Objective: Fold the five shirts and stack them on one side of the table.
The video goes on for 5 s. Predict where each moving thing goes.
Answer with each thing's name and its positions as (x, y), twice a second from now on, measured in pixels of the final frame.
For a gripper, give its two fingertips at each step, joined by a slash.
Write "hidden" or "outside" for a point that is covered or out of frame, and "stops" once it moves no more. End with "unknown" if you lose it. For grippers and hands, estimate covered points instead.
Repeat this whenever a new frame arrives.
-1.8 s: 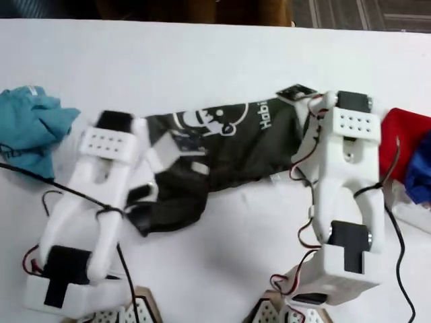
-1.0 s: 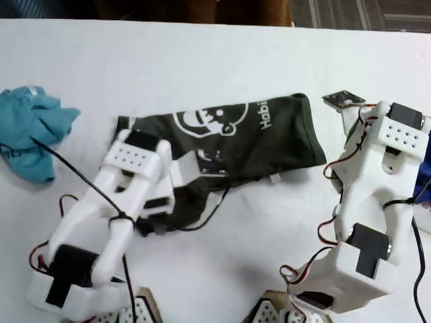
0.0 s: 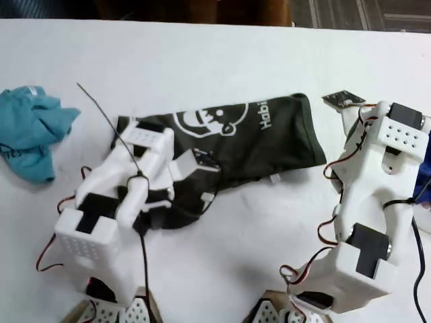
dark green printed shirt: (210, 154) (213, 149) (215, 144) (218, 140) stops
left gripper: (153, 217)/(156, 225) (148, 192)/(152, 199) (144, 167)/(149, 172) (143, 144)/(149, 148) (138, 122)/(151, 126) (107, 125)/(126, 128) (73, 149)/(92, 151) (61, 160)/(79, 162) (63, 167)/(81, 170) (65, 172)/(82, 175) (65, 172)/(82, 175)
right gripper: (341, 187)/(345, 164) (337, 182)/(340, 159) (333, 176)/(335, 154) (329, 171)/(330, 149) (327, 169)/(328, 147) (293, 162)/(293, 139) (236, 150)/(233, 130) (209, 145)/(205, 127) (234, 139)/(233, 120) (282, 136)/(286, 112) (296, 146)/(300, 115)

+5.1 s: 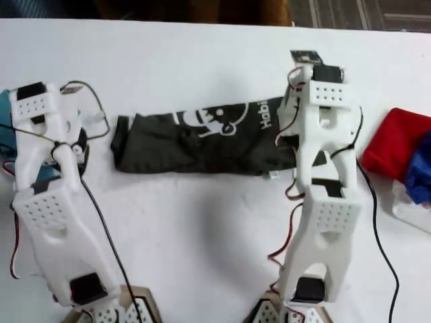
dark green printed shirt: (219, 139) (219, 138) (218, 137) (209, 137) (190, 138) (172, 139) (160, 140) (160, 141) (157, 145) stops
left gripper: (65, 172)/(82, 175) (65, 172)/(82, 175) (59, 173)/(76, 175) (42, 176)/(58, 174) (26, 177)/(38, 174) (10, 178)/(18, 174) (0, 179)/(6, 174) (0, 179)/(6, 174) (0, 179)/(6, 174) (38, 163)/(49, 160) (92, 153)/(109, 152)
right gripper: (298, 148)/(300, 116) (299, 146)/(302, 128) (298, 140)/(300, 131) (273, 137)/(275, 130) (216, 146)/(218, 138) (160, 154)/(160, 146) (126, 160)/(126, 151) (127, 162)/(127, 148) (131, 155)/(130, 136) (164, 144)/(163, 125) (205, 136)/(205, 120)

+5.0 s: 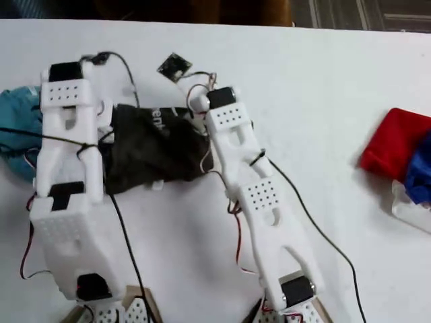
left gripper: (92, 153)/(109, 152) (93, 173)/(107, 174) (92, 176)/(105, 177) (109, 165)/(123, 168) (113, 169)/(125, 171) (112, 172)/(123, 174) (102, 187)/(113, 190) (94, 166)/(110, 170) (106, 147)/(121, 149) (95, 137)/(109, 137) (78, 133)/(93, 132)

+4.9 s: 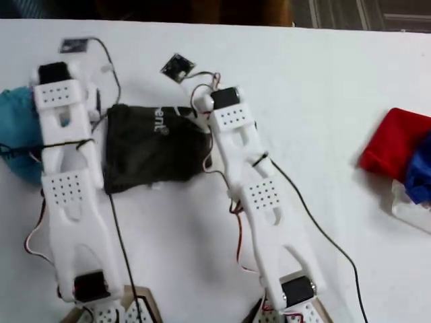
dark green printed shirt: (156, 147) (156, 147) (156, 147) (156, 147) (157, 147) (158, 147) (236, 116) (330, 100) (395, 132) (403, 141) (408, 147)
left gripper: (82, 131)/(98, 130) (60, 143)/(77, 142) (51, 177)/(68, 177) (47, 191)/(65, 191) (47, 191)/(65, 191) (47, 191)/(65, 191) (47, 191)/(65, 191) (47, 191)/(65, 191) (47, 192)/(65, 192) stops
right gripper: (208, 136)/(207, 120) (218, 121)/(217, 102) (205, 146)/(207, 122) (200, 155)/(202, 134) (198, 153)/(200, 139) (196, 152)/(198, 144) (279, 111)/(281, 104) (357, 102)/(360, 95) (430, 139)/(430, 133) outside outside

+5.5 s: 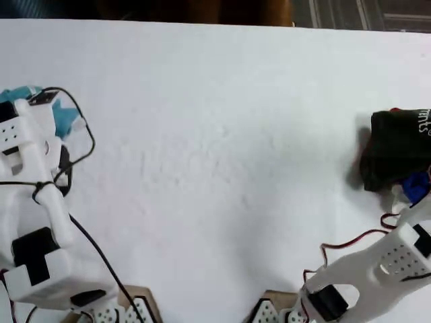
teal shirt: (31, 131) (31, 131) (31, 131) (43, 130) (71, 134) (151, 154) (156, 173) (154, 172) (154, 172) (163, 167) (166, 168)
left gripper: (47, 194)/(65, 196) (13, 171)/(24, 167) (0, 147)/(20, 137) (34, 134)/(48, 129) (79, 125)/(87, 125) (146, 134)/(153, 137) (136, 131)/(152, 134) (59, 149)/(86, 148) (30, 197)/(52, 198) (27, 207)/(47, 209) (67, 188)/(86, 192)
right gripper: outside (298, 165)/(299, 143) (283, 178)/(281, 155) (282, 178)/(280, 156) (284, 178)/(282, 156) (292, 179)/(291, 156) (297, 188)/(297, 162) (240, 190)/(236, 169) (212, 186)/(210, 171) (230, 145)/(232, 137) (271, 136)/(271, 114)

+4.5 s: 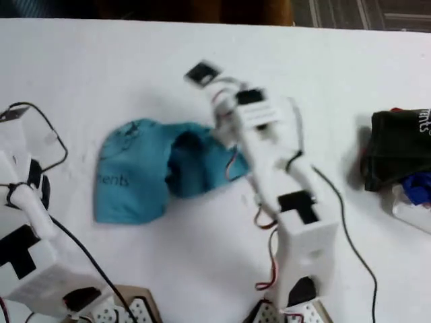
teal shirt: (163, 167) (166, 168) (166, 168) (166, 163) (168, 147) (160, 144) (155, 143) (174, 133) (183, 127) stops
left gripper: (27, 207)/(47, 209) (67, 188)/(86, 192) (107, 193)/(121, 197) (136, 186)/(144, 188) (104, 122)/(112, 124) (84, 108)/(92, 109) (58, 106)/(69, 104) (37, 115)/(50, 112) (22, 128)/(37, 125) (7, 152)/(15, 149) (0, 169)/(8, 165)
right gripper: (230, 145)/(232, 137) (271, 136)/(271, 114) (271, 136)/(271, 114) (271, 137)/(271, 114) (271, 137)/(271, 114) (238, 146)/(236, 125) (196, 154)/(195, 137) (229, 131)/(229, 120) (230, 124)/(231, 110) (188, 142)/(193, 126) (167, 154)/(177, 140)

